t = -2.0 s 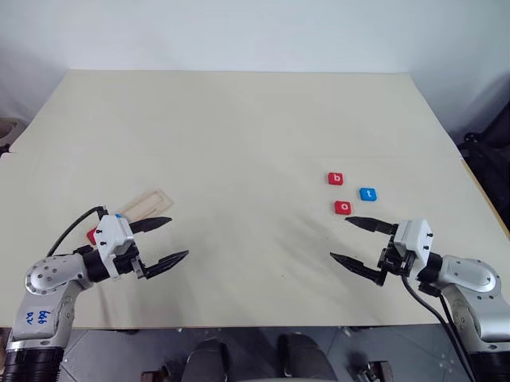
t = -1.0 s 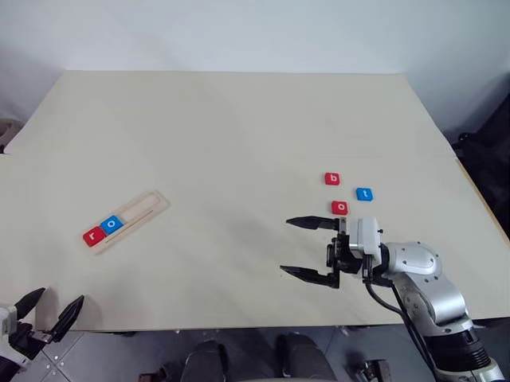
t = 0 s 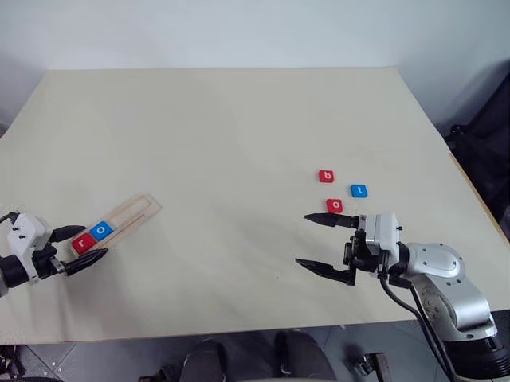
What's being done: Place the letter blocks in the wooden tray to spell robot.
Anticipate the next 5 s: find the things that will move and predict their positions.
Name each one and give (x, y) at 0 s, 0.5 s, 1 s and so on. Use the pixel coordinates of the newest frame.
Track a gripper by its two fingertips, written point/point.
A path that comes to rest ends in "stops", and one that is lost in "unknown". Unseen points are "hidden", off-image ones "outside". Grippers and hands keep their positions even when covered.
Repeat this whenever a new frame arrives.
wooden tray: (116, 226) (117, 226) (201, 204) (247, 216) (266, 230) (273, 236) (274, 236) (275, 236) (271, 236) (268, 236) (264, 236)
red letter r block: (84, 243) (85, 244) (169, 213) (213, 217) (235, 227) (241, 233) (242, 233) (242, 233) (239, 234) (235, 234) (233, 235)
blue letter o block: (101, 231) (104, 232) (187, 207) (231, 215) (251, 227) (257, 233) (258, 232) (258, 232) (255, 233) (251, 233) (248, 233)
left gripper: (86, 228)/(108, 249) (86, 232)/(106, 253) (174, 199)/(184, 229) (221, 205)/(224, 236) (243, 215)/(242, 248) (206, 192)/(211, 225) (200, 204)/(209, 240) (212, 208)/(221, 246) (213, 206)/(222, 243) (213, 204)/(224, 240) (219, 202)/(228, 239)
right gripper: (304, 216)/(295, 259) (304, 215)/(295, 257) (338, 226)/(326, 266) (363, 242)/(344, 278) (380, 255)/(355, 290) (407, 243)/(375, 271) (383, 186)/(353, 203) (372, 189)/(342, 198) (356, 182)/(332, 190) (339, 175)/(323, 182) (333, 175)/(321, 180)

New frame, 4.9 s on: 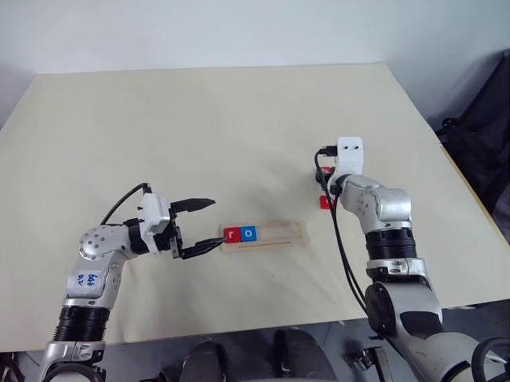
red letter b block: (324, 173) (342, 189) (345, 222) (347, 230) (348, 230) (344, 229) (329, 223) (272, 228) stops
left gripper: (216, 201)/(226, 238) (229, 205)/(237, 241) (229, 201)/(235, 239) (223, 204)/(229, 241) (219, 210)/(225, 248) (220, 213)/(226, 251) (221, 215)/(227, 254) stops
right gripper: (329, 171)/(317, 177) (348, 189)/(334, 193) (352, 221)/(327, 224) (382, 238)/(359, 259) (372, 217)/(360, 247) (354, 216)/(349, 240) (330, 215)/(329, 232) (272, 219)/(273, 236) (268, 217)/(269, 240) (295, 209)/(296, 244) (280, 214)/(281, 231)

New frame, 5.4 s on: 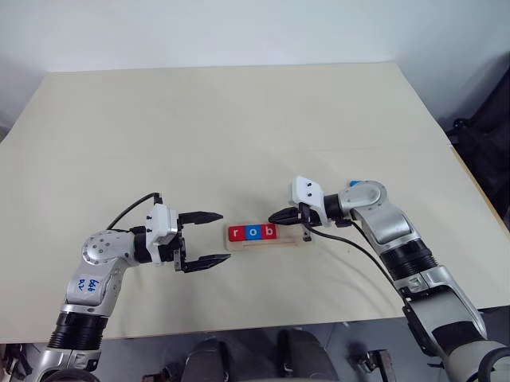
red letter o block: hidden (337, 203) (337, 203) (333, 202) (338, 203) (339, 204) (339, 204) (339, 204) (336, 203) (338, 201) (343, 228)
left gripper: (223, 216)/(231, 255) (225, 215)/(232, 253) (224, 209)/(231, 246) (224, 203)/(231, 239) (226, 207)/(234, 243) (226, 209)/(234, 245) (226, 209)/(234, 244) (227, 207)/(236, 242) (224, 207)/(234, 243) (220, 207)/(231, 243) (226, 208)/(235, 244)
right gripper: (269, 218)/(269, 220) (299, 213)/(298, 222) (397, 242)/(374, 258) (433, 232)/(398, 250) (388, 194)/(357, 208) (376, 190)/(347, 202) (379, 191)/(350, 204) (383, 191)/(353, 203) (360, 196)/(336, 202) (346, 200)/(330, 204) (351, 228)/(335, 232)

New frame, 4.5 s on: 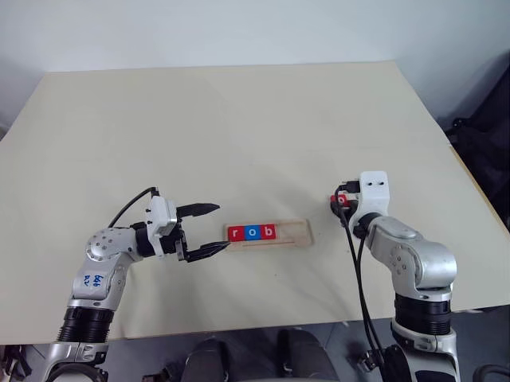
red letter o block: (339, 201) (343, 229) (339, 240) (337, 239) (338, 239) (332, 235) (296, 231) (282, 229) (286, 230) stops
left gripper: (220, 207)/(230, 243) (226, 208)/(235, 244) (229, 208)/(237, 245) (226, 212)/(234, 249) stops
right gripper: (347, 200)/(331, 205) (351, 228)/(334, 233) (354, 228)/(326, 238) (372, 216)/(359, 244) (351, 219)/(350, 249) (332, 224)/(334, 245) (296, 222)/(297, 240) (282, 221)/(283, 238) (284, 220)/(287, 240) (289, 211)/(292, 238) (295, 236)/(296, 248)

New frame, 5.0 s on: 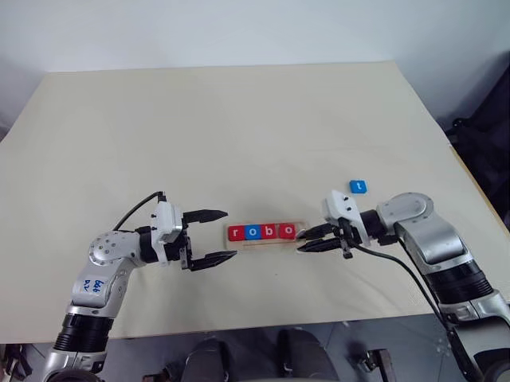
blue letter t block: (358, 186) (359, 187) (360, 187) (359, 187) (366, 190) (363, 189) (363, 189) (359, 187) (359, 190) (351, 201) (344, 213)
right gripper: (296, 236)/(296, 249) (292, 233)/(292, 236) (295, 225)/(295, 227) (289, 224)/(289, 227) (331, 224)/(328, 234) (409, 240)/(380, 261) (401, 217)/(371, 236) (383, 175)/(354, 179) (372, 185)/(350, 187) (364, 197)/(348, 204) (369, 207)/(357, 228)

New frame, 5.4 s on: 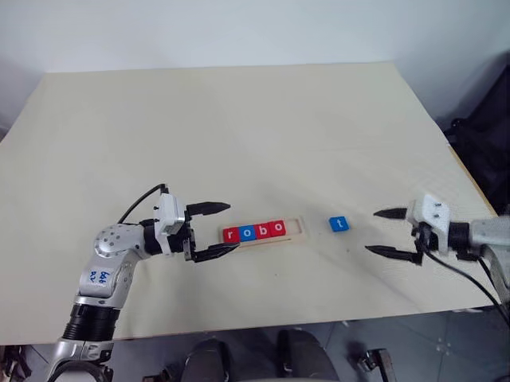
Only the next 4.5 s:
blue letter t block: (339, 224) (340, 223) (327, 222) (292, 226) (292, 224) (291, 224) (291, 225) (292, 227) (292, 228) (294, 230)
right gripper: (373, 214)/(365, 247) (342, 210)/(340, 236) (328, 214)/(326, 231) (293, 217)/(294, 235) (291, 212)/(295, 236) (291, 207)/(295, 229) (293, 208)/(294, 215) (290, 210)/(290, 212) (288, 209)/(289, 212) (302, 206)/(302, 212)

